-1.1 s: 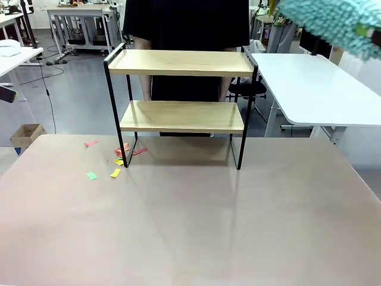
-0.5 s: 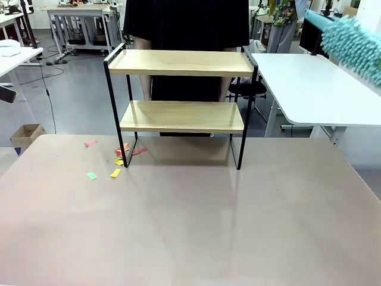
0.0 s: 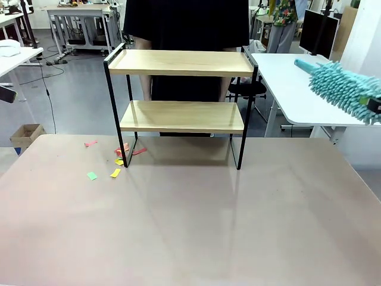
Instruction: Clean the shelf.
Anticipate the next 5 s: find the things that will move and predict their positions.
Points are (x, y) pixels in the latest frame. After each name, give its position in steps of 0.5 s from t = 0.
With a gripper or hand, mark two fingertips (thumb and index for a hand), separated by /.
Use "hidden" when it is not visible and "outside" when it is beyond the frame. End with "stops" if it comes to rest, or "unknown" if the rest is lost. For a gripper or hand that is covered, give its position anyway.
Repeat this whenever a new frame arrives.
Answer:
teal microfiber duster: (345, 89) (342, 94) (342, 94) (342, 94) (342, 94) (342, 93) (340, 91) (338, 90) (339, 90) (322, 99) hidden
human hand on the left: (149, 110)/(148, 118) (149, 110)/(148, 118) (149, 110)/(148, 118) (148, 110)/(146, 118) (149, 110)/(147, 118) (149, 110)/(147, 118) (147, 110)/(145, 119) (145, 111)/(143, 119) (143, 112)/(140, 120) (140, 111)/(138, 119) (144, 110)/(142, 118)
human hand on the right: (220, 110)/(222, 118) (220, 110)/(222, 118) (228, 111)/(232, 119) (299, 95)/(308, 97) (318, 70)/(304, 84) (314, 71)/(304, 83) (311, 69)/(301, 82) (308, 67)/(298, 81) (308, 69)/(298, 83) (293, 83)/(285, 93) (248, 91)/(242, 96)
robot's right gripper: (365, 101)/(361, 100) (363, 105)/(359, 105) (363, 104)/(359, 104) (363, 104)/(359, 104) (363, 104)/(359, 104) (368, 104)/(356, 104) (371, 102)/(356, 99) outside outside outside outside

